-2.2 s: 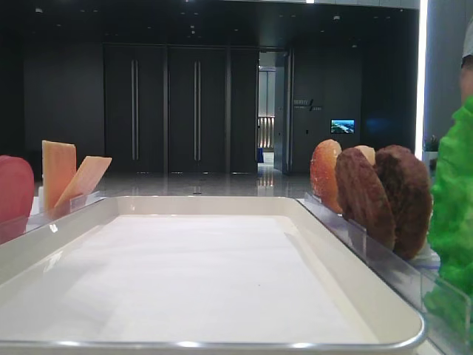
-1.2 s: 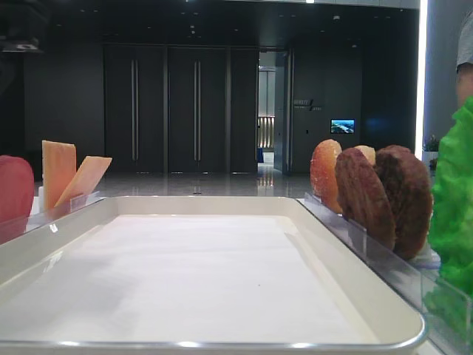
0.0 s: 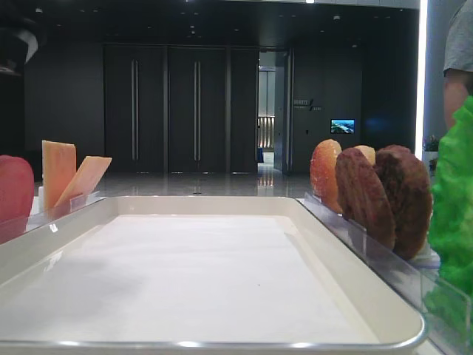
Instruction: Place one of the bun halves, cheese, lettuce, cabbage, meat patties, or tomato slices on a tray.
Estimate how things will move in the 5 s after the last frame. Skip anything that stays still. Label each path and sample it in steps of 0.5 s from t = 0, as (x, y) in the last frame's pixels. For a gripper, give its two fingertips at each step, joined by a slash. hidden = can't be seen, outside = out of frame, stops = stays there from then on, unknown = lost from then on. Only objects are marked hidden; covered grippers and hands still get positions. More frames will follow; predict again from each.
toasted bun half: hidden hidden hidden (96, 111) (129, 173) (161, 234) (165, 244) (161, 250) (156, 258) (152, 285) (152, 285)
robot's left gripper: outside outside (36, 66)/(60, 50) (133, 115)/(149, 96) (164, 213)/(180, 195) (177, 265)/(193, 248) (177, 269)/(193, 252) (148, 302)/(212, 234) (126, 241)/(201, 170) (103, 125)/(176, 64) outside/(15, 39)

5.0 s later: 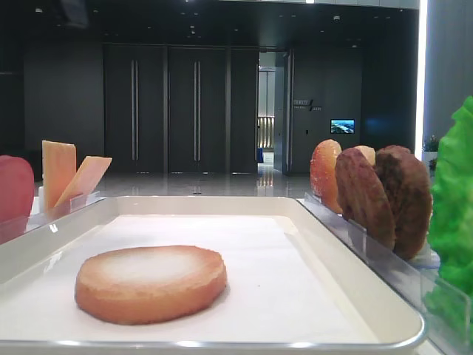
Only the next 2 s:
robot's left gripper: outside/(37, 38) outside stops

